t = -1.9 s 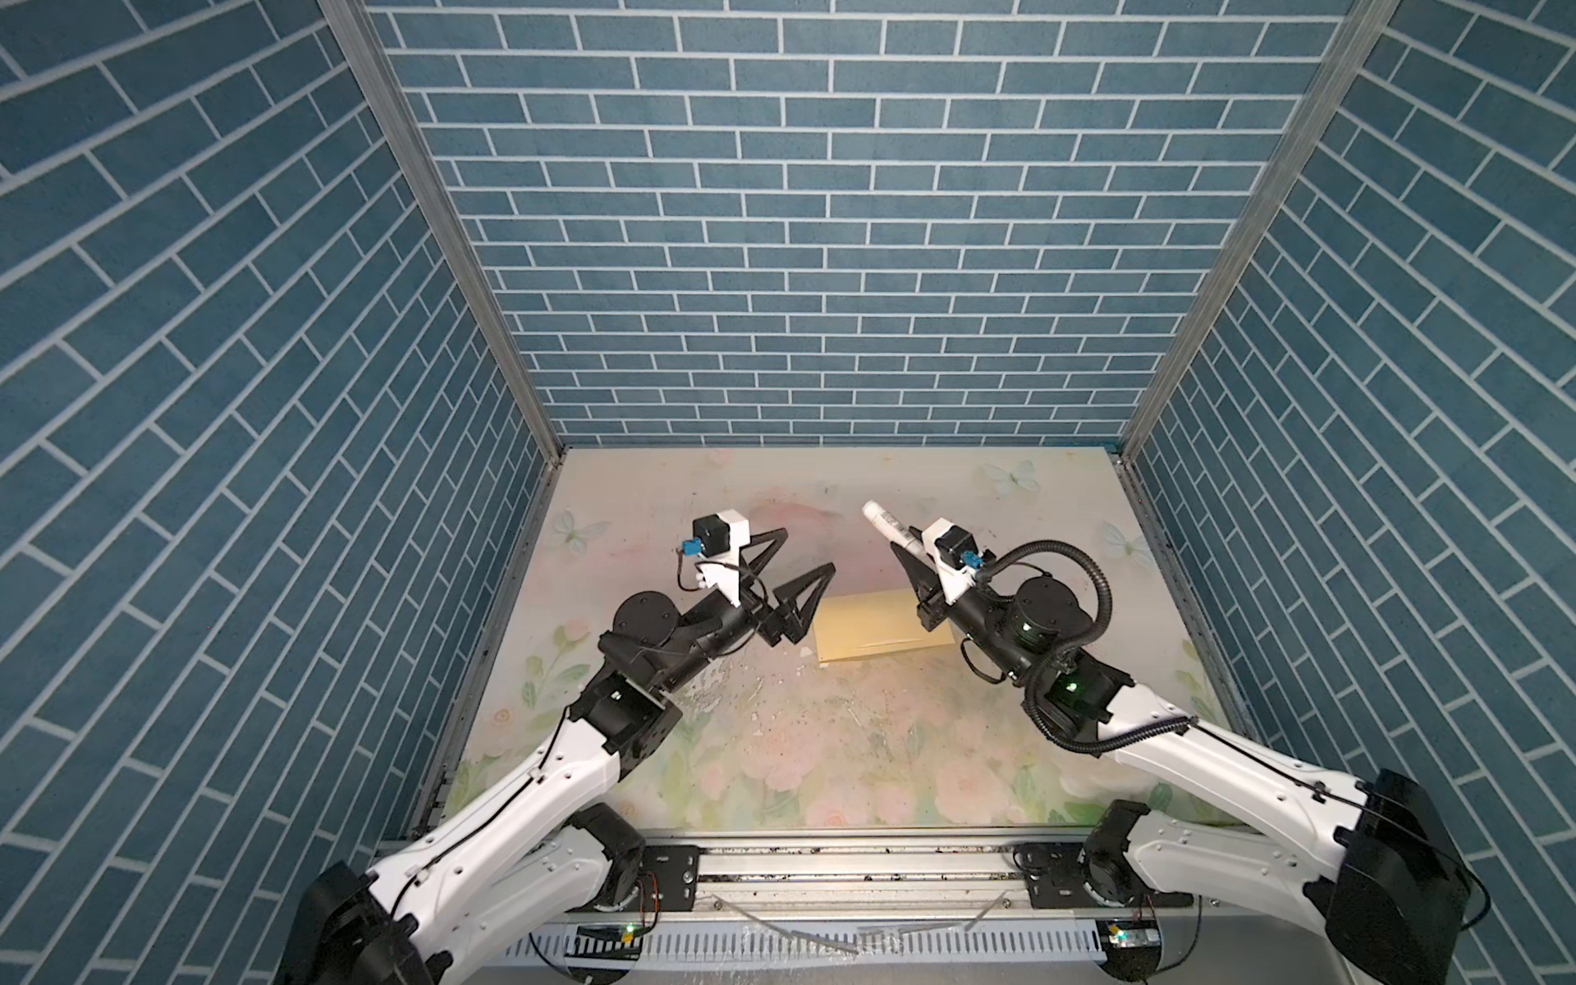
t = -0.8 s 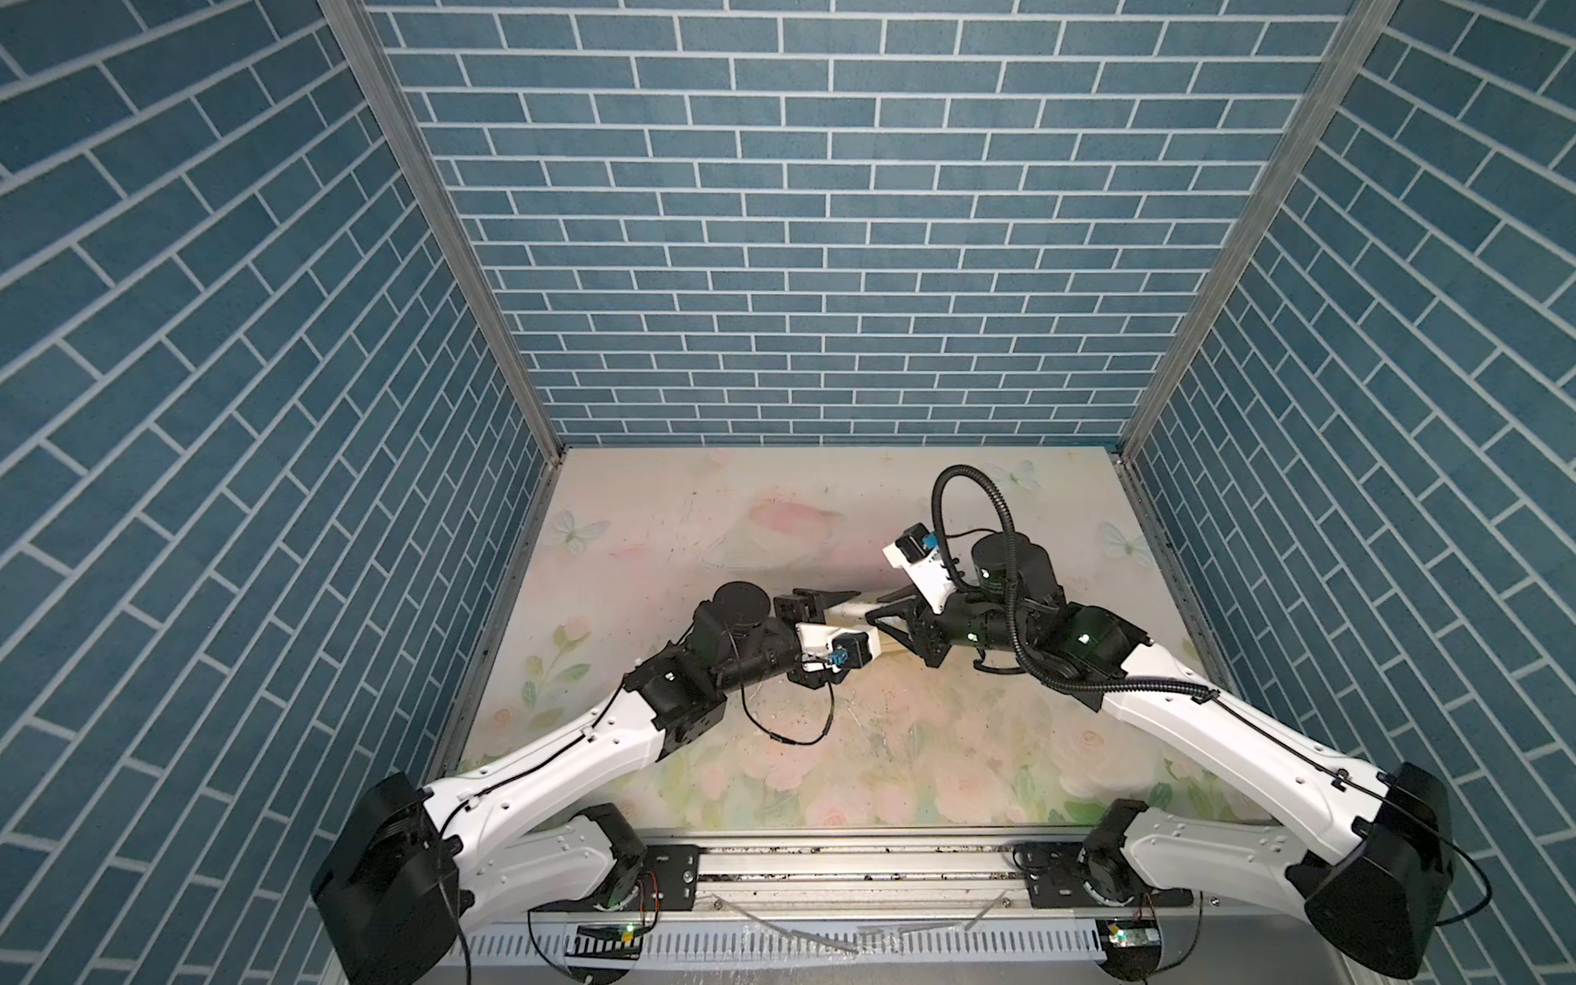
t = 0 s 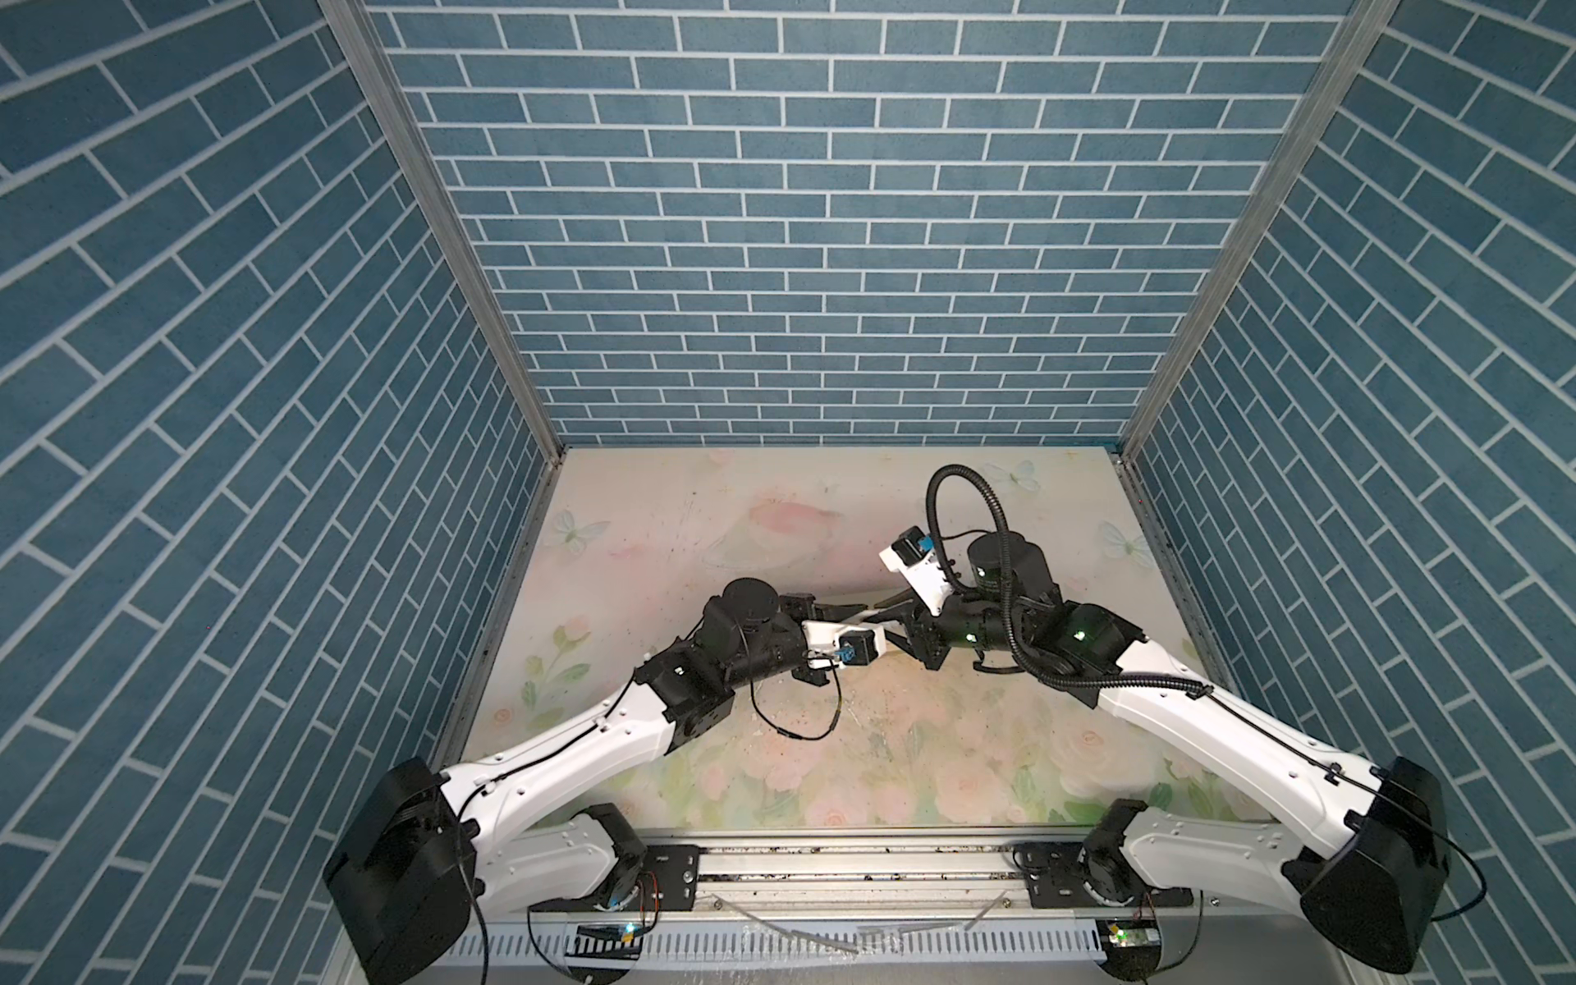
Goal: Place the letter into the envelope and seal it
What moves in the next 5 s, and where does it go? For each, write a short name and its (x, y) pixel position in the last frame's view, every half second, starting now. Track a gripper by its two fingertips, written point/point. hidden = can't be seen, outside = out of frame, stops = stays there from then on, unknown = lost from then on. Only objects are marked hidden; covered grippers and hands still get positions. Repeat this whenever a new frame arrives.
white glue stick: (859, 613) (859, 616) (859, 619) (862, 619) (863, 615) (887, 608) (925, 602) stops
robot's left gripper: (867, 609)/(870, 628) (867, 605)/(871, 627) (865, 614)/(870, 633) (867, 609)/(874, 628) (872, 611)/(879, 631) (865, 600)/(877, 630) (826, 592)/(855, 619) (844, 610)/(871, 625) (845, 633)/(874, 648) (848, 646)/(877, 660) (855, 663)/(876, 670)
robot's right gripper: (865, 623)/(873, 612) (861, 623)/(868, 612) (860, 623)/(882, 589) (872, 634)/(891, 597) (856, 625)/(869, 599) (856, 611)/(864, 598) (914, 584)/(927, 579) stops

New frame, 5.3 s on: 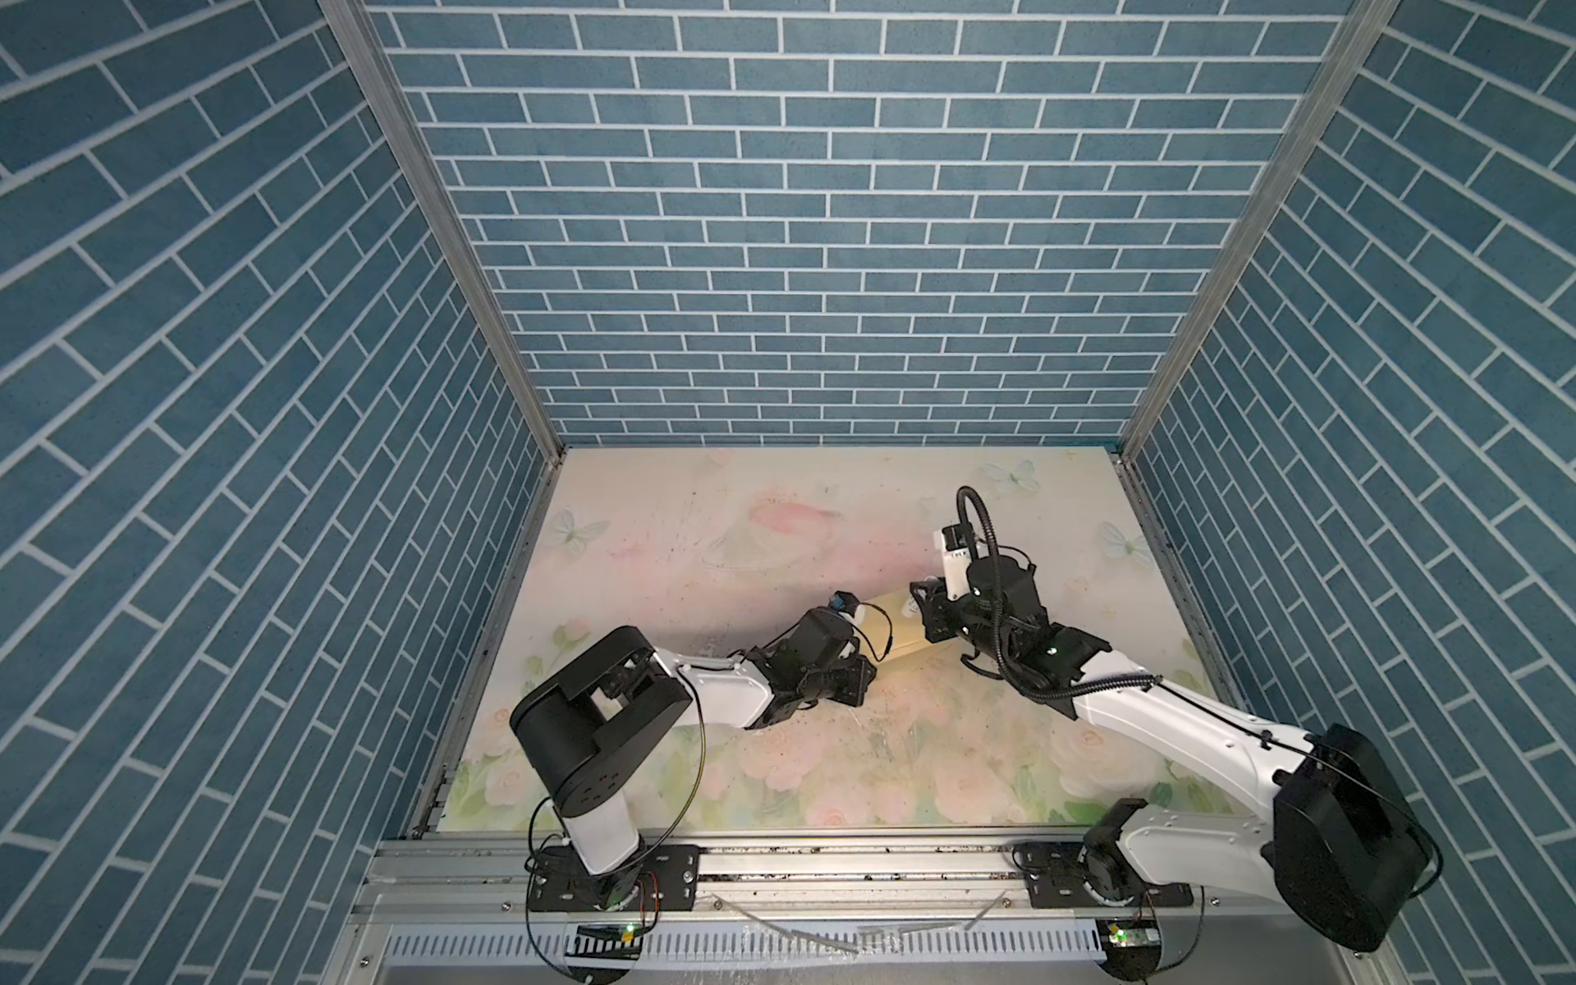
white glue stick: (923, 608) (904, 619) (883, 629) (878, 633) (871, 633) (868, 635) (874, 633) hidden hidden hidden hidden
robot's left gripper: (862, 669)/(876, 673) (854, 642)/(861, 643) (844, 642)/(845, 642) stops
robot's right gripper: (914, 586)/(927, 583) (894, 601)/(907, 597) (868, 608)/(880, 604) (863, 613)/(875, 608) (856, 612)/(868, 606) (860, 611)/(872, 605) (868, 607)/(880, 601) (874, 603)/(887, 598) (883, 602)/(896, 597) (897, 601)/(911, 596) (928, 595)/(941, 592)

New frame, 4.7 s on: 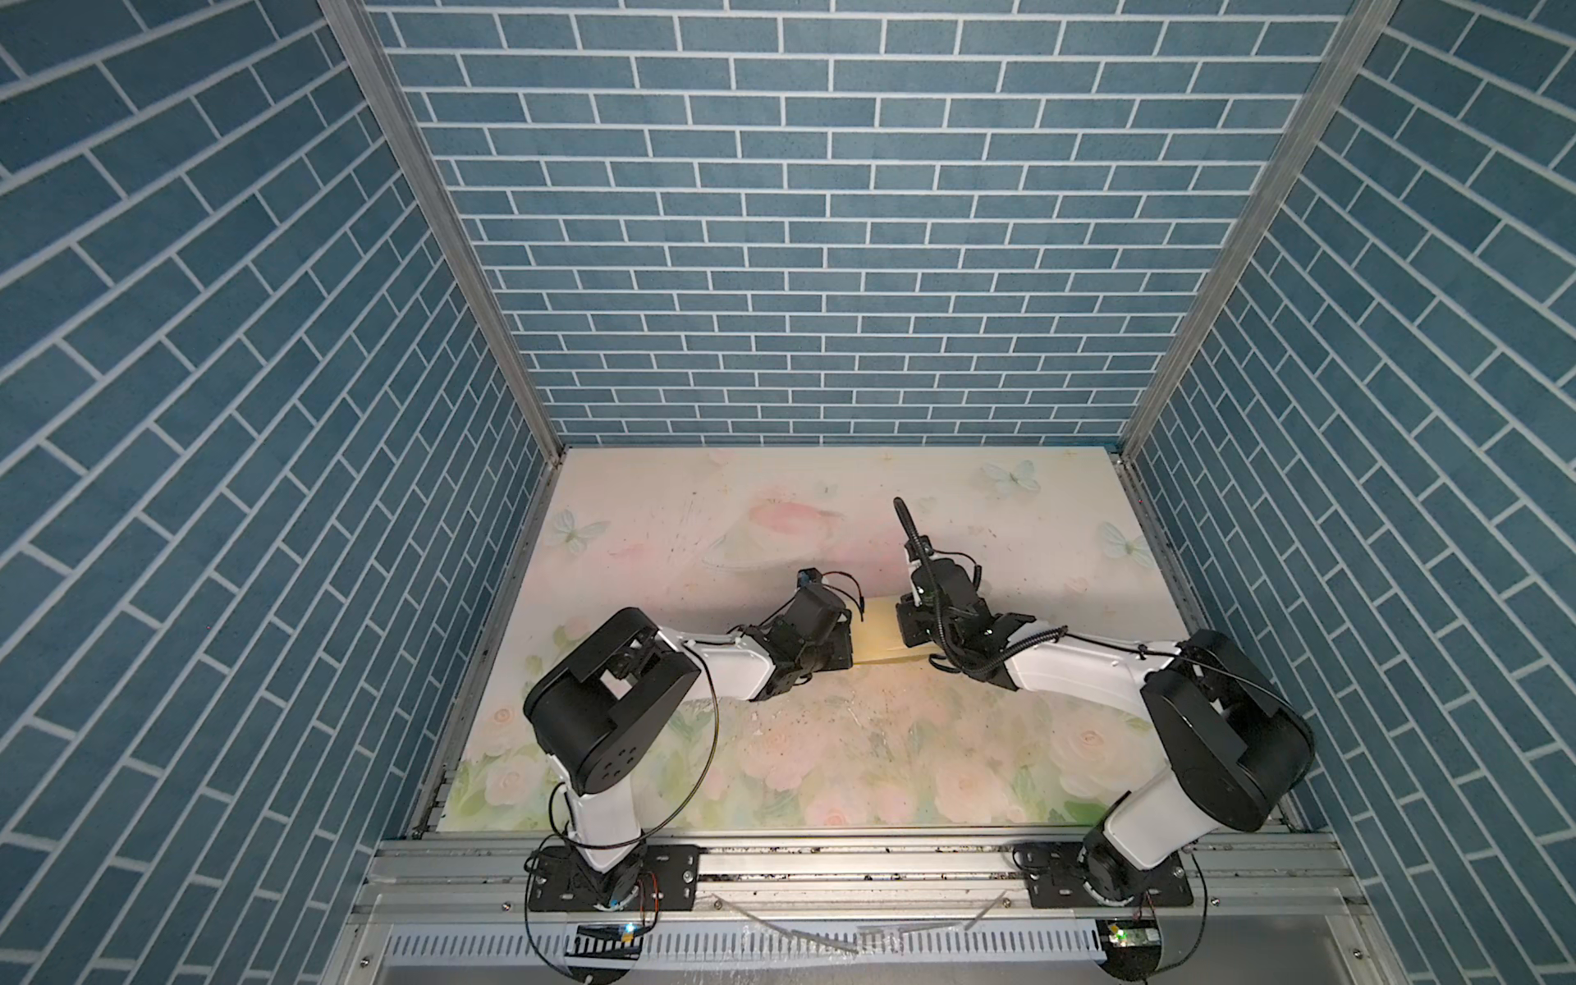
tan paper envelope: (896, 628) (928, 621) (909, 621) (872, 631) stops
robot's right gripper: (906, 600)/(920, 596) (926, 595)/(940, 592) (905, 596)/(918, 591) (862, 605)/(873, 599) (857, 607)/(869, 601) (860, 606)/(871, 599) (864, 604)/(876, 597) (872, 600)/(884, 594) (881, 590)/(894, 585) (871, 575)/(884, 570) (852, 604)/(865, 598)

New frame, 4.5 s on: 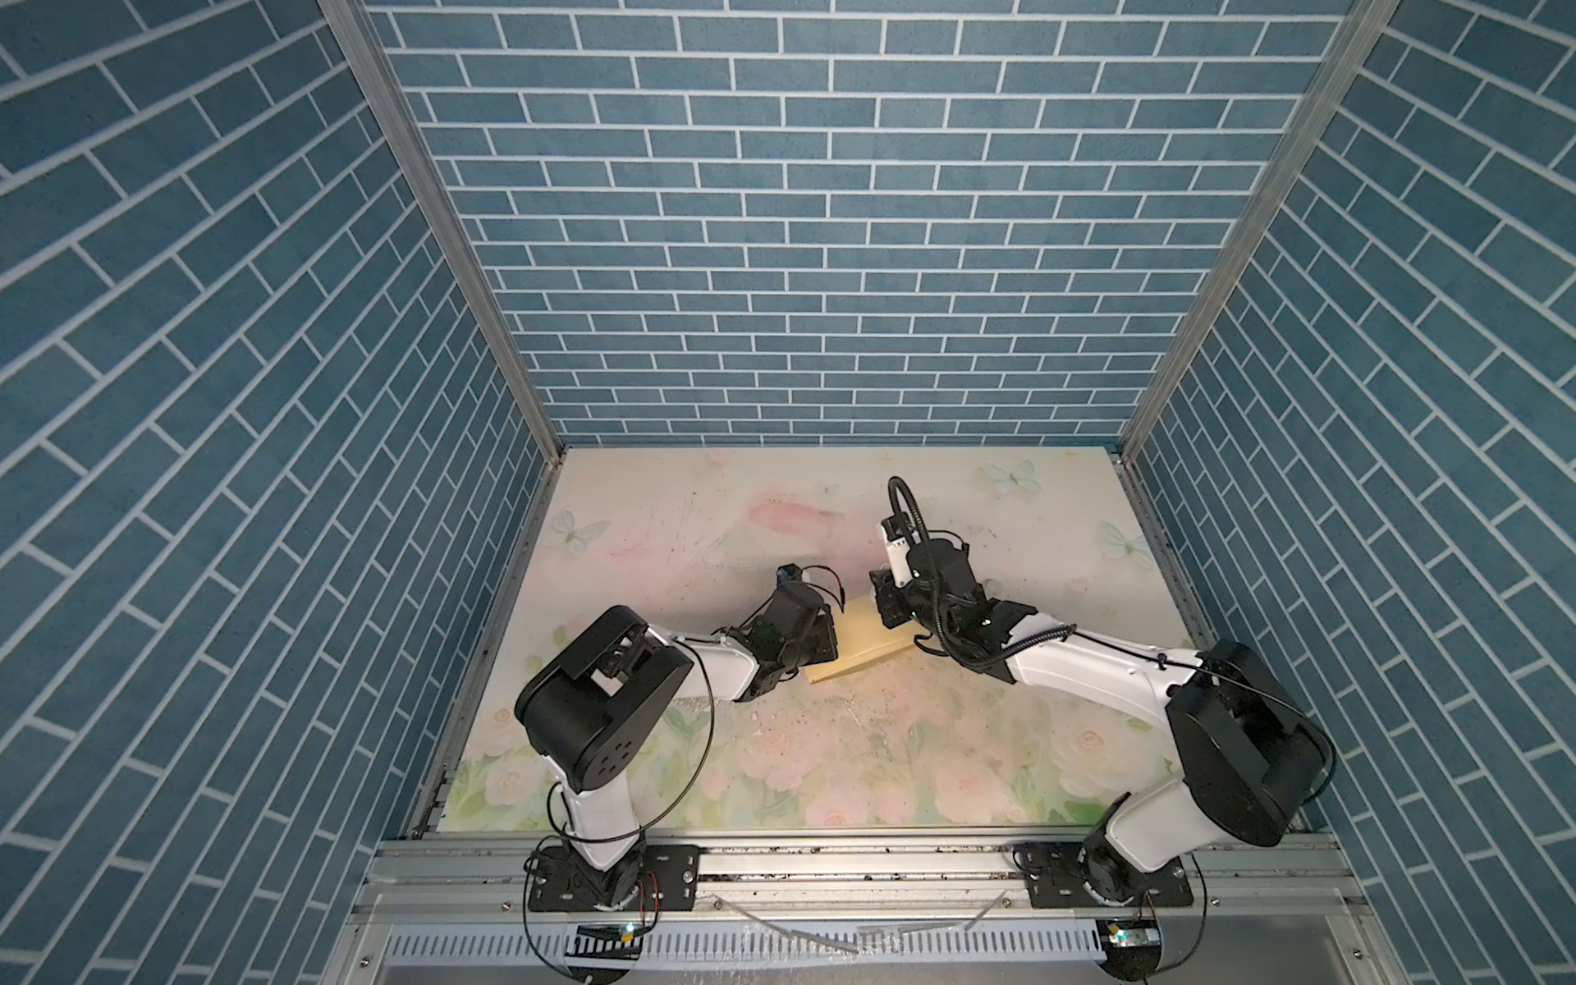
white glue stick: (884, 601) (874, 612) (865, 624) (857, 633) (861, 628) (874, 614) (888, 599) (889, 590) (861, 618) (855, 627) (853, 631)
robot's right gripper: (871, 575)/(884, 570) (852, 604)/(865, 598) (842, 612)/(854, 605) (841, 609)/(854, 602) (850, 602)/(862, 596) (868, 590)/(880, 585) (883, 581)/(895, 577) (884, 563)/(897, 559) (851, 600)/(863, 595) (843, 611)/(855, 605) (841, 610)/(853, 604)

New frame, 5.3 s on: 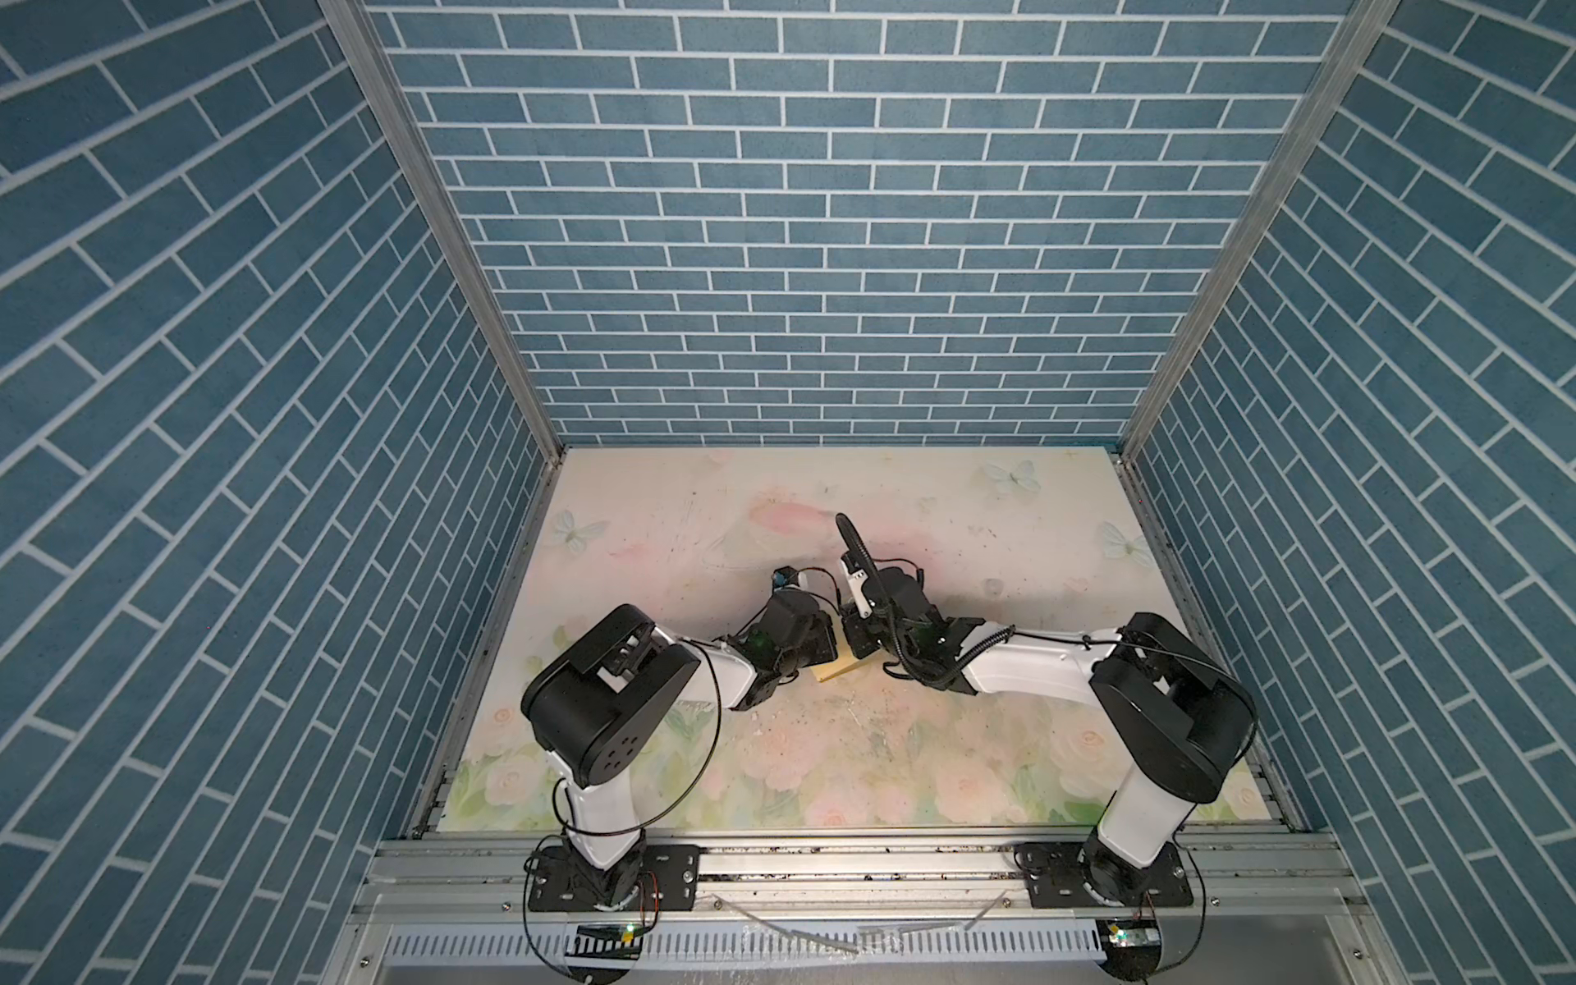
white glue stick: (855, 633) (865, 623) (877, 610) (890, 597) (904, 584) (908, 569) (904, 537) (882, 554) (874, 552) (858, 548) (842, 544)
robot's left gripper: (827, 632)/(828, 632) (828, 632)/(829, 632) (828, 632)/(829, 632) (828, 632)/(829, 632) (827, 632)/(828, 632) (821, 589)/(844, 584) (820, 567)/(850, 537) (851, 569)/(859, 525) (862, 552)/(860, 521) (863, 540)/(861, 527) (841, 539)/(845, 528)
robot's right gripper: (844, 609)/(856, 602) (856, 601)/(869, 595) (882, 585)/(895, 581) (890, 580)/(903, 577) (901, 558)/(914, 555) (906, 551)/(919, 548) (904, 528)/(916, 524) (864, 547)/(877, 539) (857, 547)/(870, 537) (858, 543)/(870, 534) (845, 565)/(889, 531)

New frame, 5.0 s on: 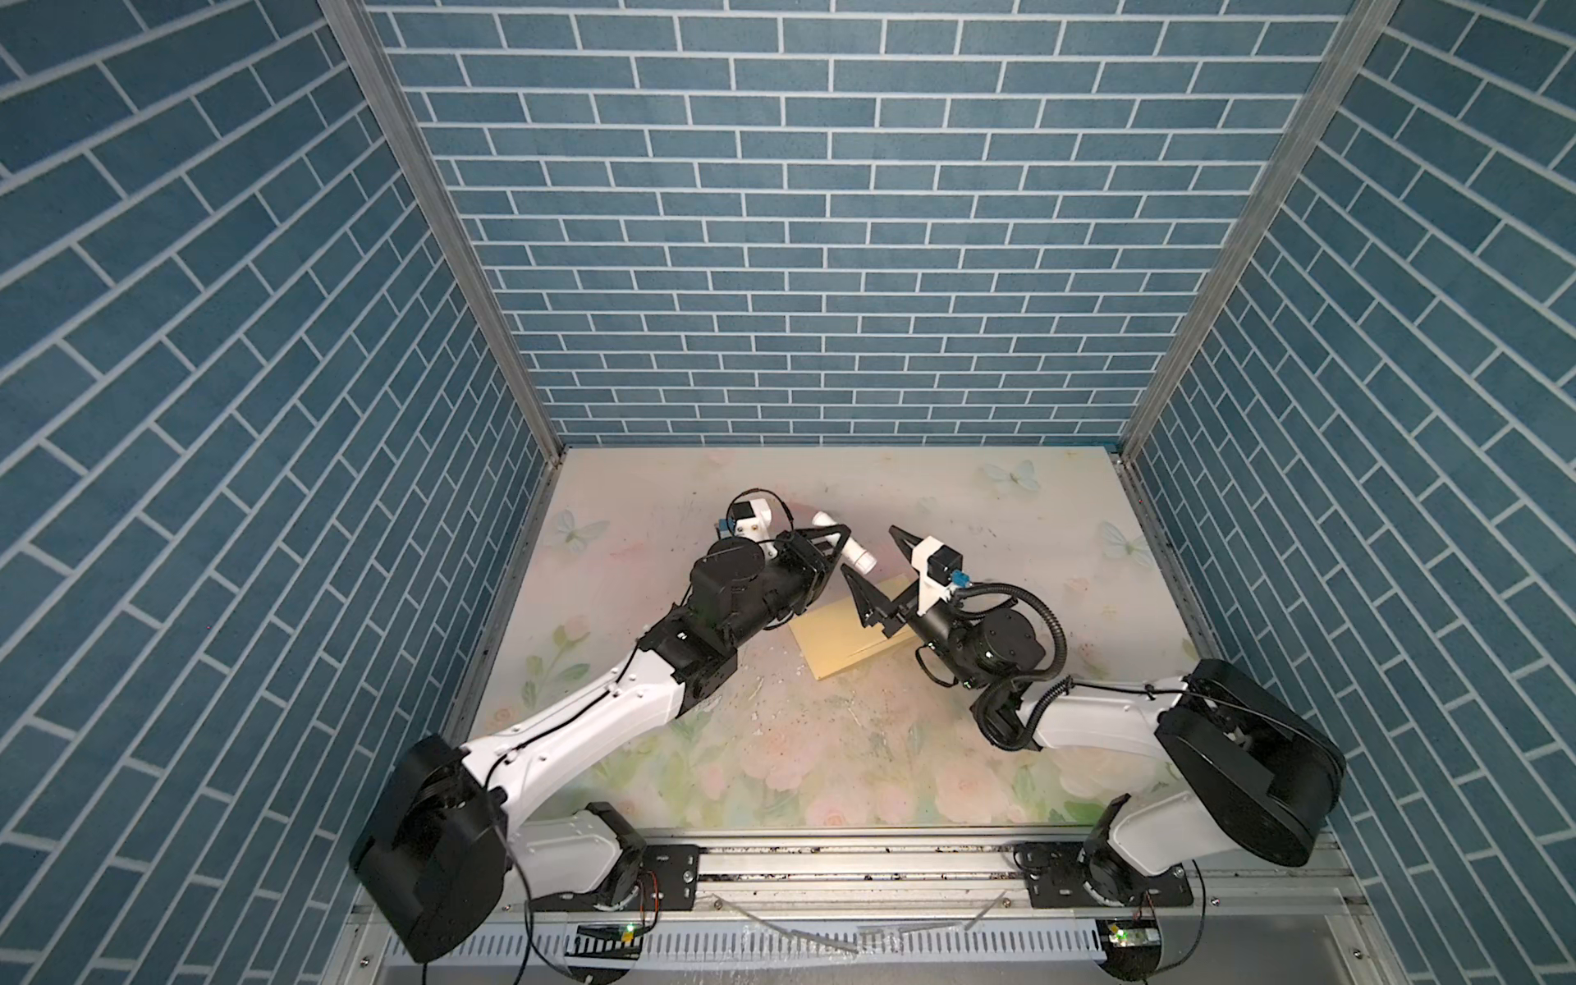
tan paper envelope: (867, 625) (867, 625) (867, 625) (867, 625) (867, 625) (867, 627) (867, 628) (867, 630) (865, 649) stops
white glue stick: (842, 544) (822, 570) (812, 593) (813, 602) stops
robot's left gripper: (841, 539)/(845, 528) (806, 564)/(820, 564) (812, 585)/(825, 591) (812, 593)/(825, 600) stops
robot's right gripper: (845, 565)/(889, 531) (886, 577)/(937, 558) (924, 628)/(984, 621) (926, 641)/(982, 646) (905, 634)/(953, 653) (891, 639)/(920, 656) (903, 644)/(904, 645) (912, 627)/(913, 627) (903, 627)/(904, 627) (900, 627)/(900, 627) (884, 606)/(911, 600)

